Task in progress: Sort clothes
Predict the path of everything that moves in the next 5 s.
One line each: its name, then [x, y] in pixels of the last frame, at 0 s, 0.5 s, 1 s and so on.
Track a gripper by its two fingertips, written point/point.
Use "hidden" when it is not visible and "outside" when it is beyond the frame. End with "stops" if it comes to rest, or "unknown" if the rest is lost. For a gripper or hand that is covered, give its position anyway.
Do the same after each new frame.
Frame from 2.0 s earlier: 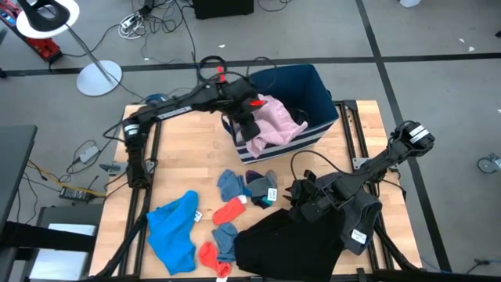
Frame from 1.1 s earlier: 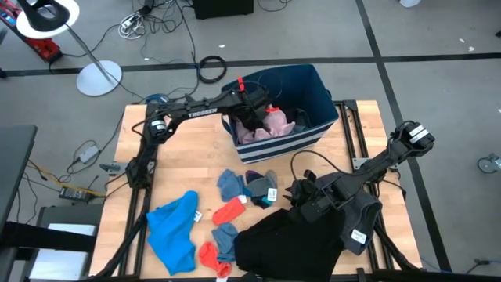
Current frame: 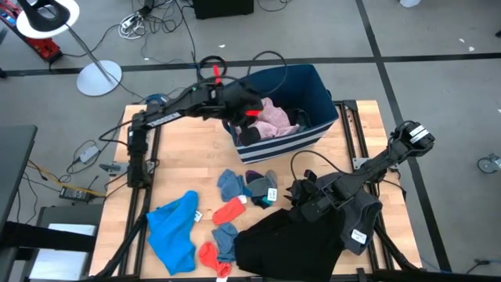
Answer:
gray sock with blue toe: [262, 185] [262, 185] [262, 185] [262, 185] [262, 185] [262, 185] [262, 186] [270, 176] [278, 152] [291, 106] [297, 92]
robot's left gripper: [256, 118]/[256, 118] [239, 133]/[239, 133] [212, 161]/[212, 161] [205, 171]/[205, 171] [207, 178]/[207, 178] stops
robot's right gripper: [284, 196]/[287, 190] [284, 196]/[287, 190] [283, 197]/[285, 191] [282, 197]/[285, 191] [276, 191]/[279, 185] [267, 188]/[273, 179] [269, 185]/[270, 184] [281, 178]/[281, 178] [287, 149]/[287, 148] [302, 101]/[303, 101] [309, 87]/[310, 87]

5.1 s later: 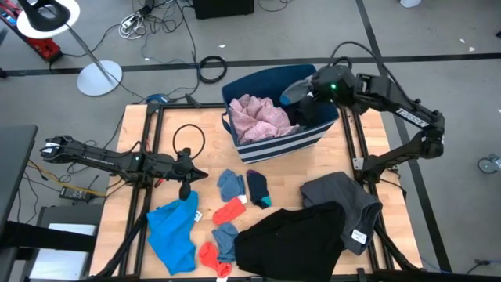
gray sock with blue toe: [298, 91] [304, 108] [308, 118] stops
navy sock with teal toe: [258, 189] [258, 189] [258, 189] [258, 189] [258, 189] [258, 189] [258, 189] [258, 189] [258, 189] [259, 188] [270, 183]
robot's left gripper: [208, 176]/[208, 176] [209, 175]/[209, 176] [210, 172]/[210, 172] [211, 172]/[211, 172] [210, 173]/[210, 173] [210, 172]/[210, 172] [211, 174]/[211, 174] [215, 173]/[215, 179] [220, 173]/[222, 180] [228, 180]/[229, 187] [228, 181]/[229, 187]
robot's right gripper: [309, 88]/[309, 88] [309, 97]/[316, 93] [307, 106]/[316, 99] [311, 130]/[320, 121] [302, 160]/[309, 151] [274, 193]/[278, 182] [260, 199]/[263, 190] [258, 200]/[261, 191] [259, 200]/[262, 193] [261, 196]/[261, 195] [271, 188]/[271, 188]

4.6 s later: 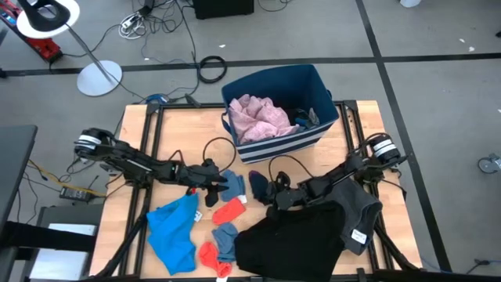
navy sock with teal toe: [260, 187] [273, 181] [281, 159] [294, 105] [307, 94] [309, 100] [305, 112] [303, 115] stops
robot's right gripper: [262, 195]/[262, 195] [274, 185]/[274, 185] [284, 160]/[284, 160] [304, 104]/[304, 103] [307, 91]/[308, 91] [309, 96]/[309, 96] [305, 102]/[308, 100] [305, 103]/[308, 101] [313, 103]/[316, 101] [318, 133]/[320, 129] [303, 168]/[303, 164]

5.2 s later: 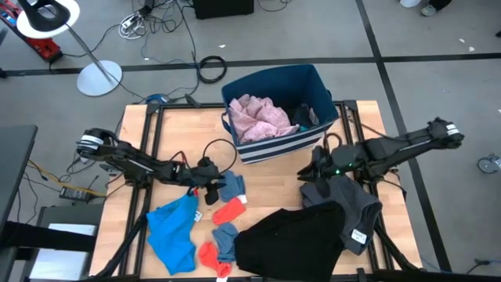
slate blue sock: [231, 186] [233, 187] [234, 188] [232, 183] [227, 168] [225, 136] [236, 101] [247, 90] [245, 103] [243, 106] [242, 106]
robot's left gripper: [224, 178]/[226, 185] [227, 184]/[227, 184] [228, 186]/[228, 186] [228, 180]/[228, 180] [222, 167]/[222, 167] [216, 134]/[216, 134] [230, 89]/[230, 89] [245, 84]/[246, 84] [236, 99]/[239, 104] [239, 101]/[243, 108] [236, 103]/[239, 111]
robot's right gripper: [298, 179]/[298, 175] [287, 197]/[287, 193] [277, 205]/[278, 200] stops

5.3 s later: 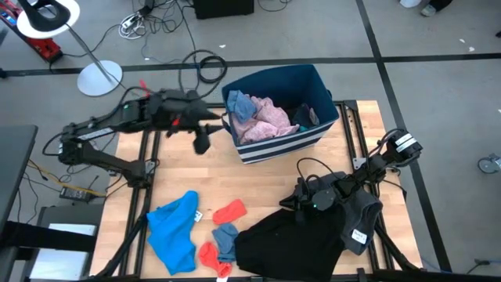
bright blue garment: [173, 232] [173, 232] [173, 232] [173, 232] [173, 232] [174, 232] [177, 228] [192, 203] [206, 159] [205, 138] [232, 120]
robot's left gripper: [221, 118]/[223, 127] [197, 155]/[200, 162] [184, 184]/[188, 190] [185, 198]/[190, 203] [185, 207]/[189, 210] [186, 210]/[186, 210] [193, 204]/[193, 204] [195, 178]/[195, 178] [197, 144]/[197, 144] [203, 115]/[203, 115] [225, 91]/[225, 91]

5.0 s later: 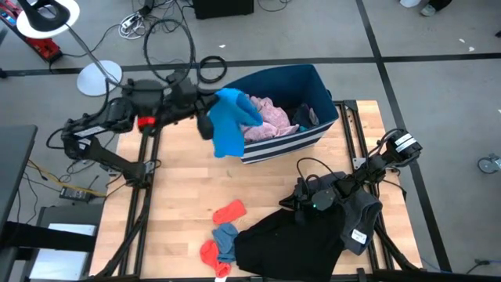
bright blue garment: [232, 120] [262, 96] [285, 96] [288, 109] [290, 110] stops
robot's left gripper: [225, 91]/[225, 91] [253, 56]/[253, 56] [287, 70]/[287, 70] [286, 109]/[286, 109] [287, 121]/[288, 122] [291, 110]/[294, 114] [277, 105]/[280, 110] [257, 116]/[260, 123] [241, 136]/[244, 144] [232, 159]/[234, 166] [224, 179]/[225, 184]

